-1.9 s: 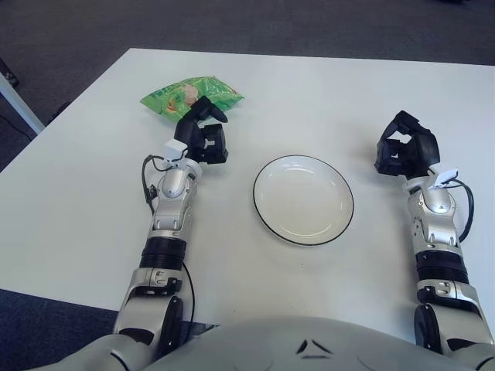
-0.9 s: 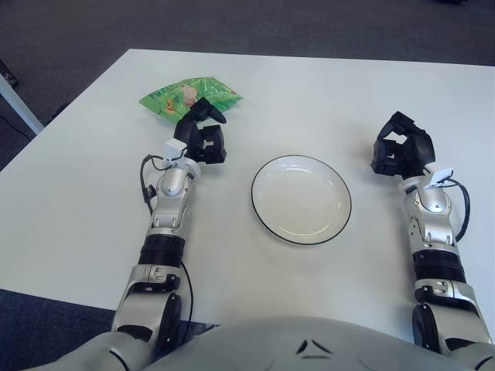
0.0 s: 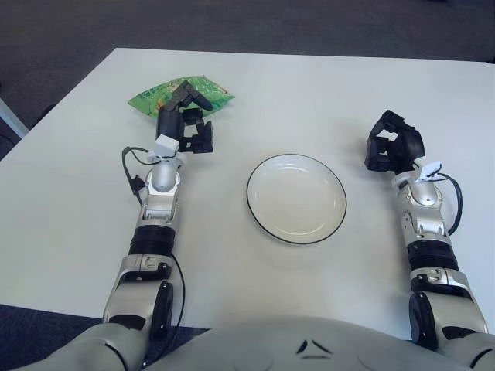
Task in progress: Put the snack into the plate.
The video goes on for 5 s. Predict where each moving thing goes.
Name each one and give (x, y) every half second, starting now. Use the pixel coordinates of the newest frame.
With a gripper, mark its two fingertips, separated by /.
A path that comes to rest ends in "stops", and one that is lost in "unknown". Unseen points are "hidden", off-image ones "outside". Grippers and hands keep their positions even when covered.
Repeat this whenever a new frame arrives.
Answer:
left gripper: (210, 122)/(211, 109) (217, 112)/(214, 94) (218, 98)/(212, 77) (220, 85)/(211, 60) (222, 82)/(212, 45) (220, 78)/(209, 37) (218, 84)/(204, 49) (214, 94)/(198, 63) (208, 101)/(193, 72) (195, 115)/(185, 81) (193, 121)/(184, 85)

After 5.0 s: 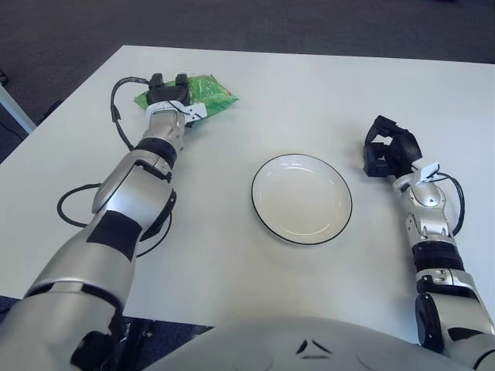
green snack bag: (186, 99) (189, 98) (192, 97) (194, 98) (195, 101) (198, 102) (204, 102) (211, 97) (209, 88) (193, 105) (188, 110)
left gripper: (193, 121)/(184, 85) (193, 126)/(186, 91) (195, 128)/(189, 93) (196, 128)/(190, 90) (200, 127)/(190, 87) (204, 124)/(196, 87) (210, 118)/(206, 85) (215, 106)/(215, 76) (217, 76)/(217, 53) (218, 59)/(219, 39) (220, 55)/(221, 33)
right gripper: (367, 146)/(366, 143) (365, 148)/(365, 144) (361, 151)/(362, 148) stops

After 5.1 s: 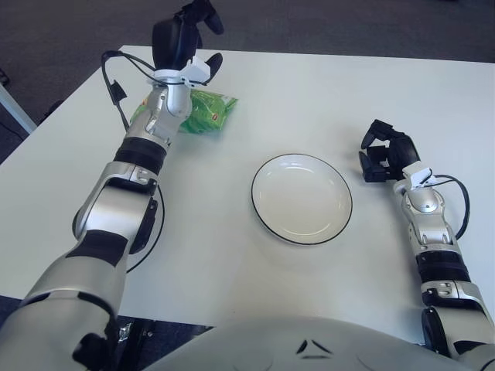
green snack bag: (187, 111) (187, 111) (187, 111) (187, 111) (187, 111) (187, 111) (191, 113) (197, 111) (196, 111) (194, 111) (205, 104)
left gripper: (220, 54)/(222, 32) (220, 78)/(228, 61) (211, 99)/(220, 70) (202, 108)/(214, 70) (195, 114)/(208, 69) (187, 121)/(203, 68) (200, 134)/(209, 91) (212, 135)/(217, 94) (213, 131)/(215, 93) (212, 126)/(214, 92) (216, 117)/(224, 83)

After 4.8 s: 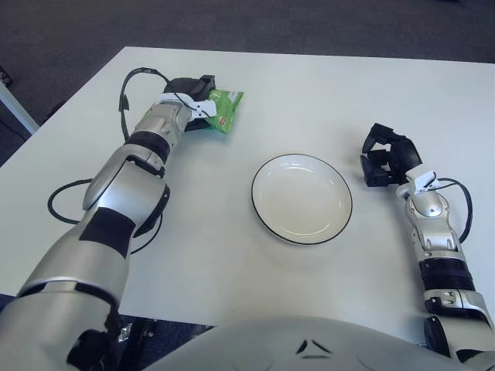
green snack bag: (194, 110) (220, 95) (246, 81) (267, 90) (280, 118) (287, 146) (295, 168) (307, 186) (310, 195) (303, 193) (298, 189)
left gripper: (212, 124)/(214, 90) (223, 106)/(237, 72) (234, 88)/(261, 55) (246, 96)/(281, 67) (260, 117)/(298, 102) (269, 138)/(310, 135) (276, 156)/(321, 158) (288, 172)/(333, 175) (292, 188)/(338, 189) (282, 194)/(335, 192) (275, 190)/(339, 183)

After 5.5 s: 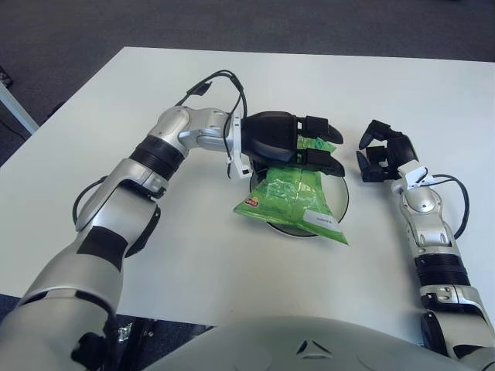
left gripper: (268, 185)/(343, 175) (264, 186)/(354, 161) (260, 192)/(358, 158) (256, 193)/(352, 157) (254, 188)/(347, 155) (253, 179)/(343, 154) (257, 172)/(343, 144) (257, 162)/(336, 128) (245, 142)/(303, 96) (241, 130)/(282, 81) (237, 118)/(262, 66)

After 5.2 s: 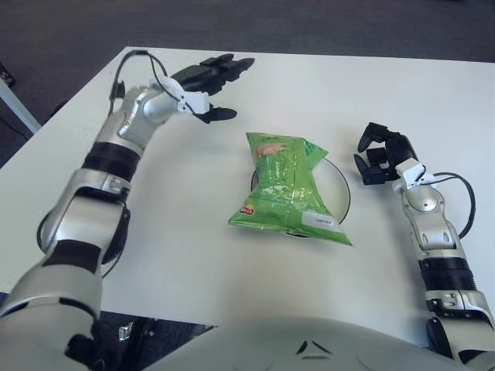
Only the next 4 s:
left gripper: (236, 114)/(254, 60) (232, 118)/(239, 79) (228, 123)/(223, 97) (213, 123)/(217, 116) (211, 127)/(216, 123) (211, 128)/(215, 124) (214, 128)/(217, 123) stops
right gripper: (355, 155)/(359, 151) (355, 154)/(359, 151) (356, 154)/(360, 151) (358, 153)/(361, 151) (359, 152)/(363, 149) (365, 149)/(368, 147) (371, 148)/(374, 144) stops

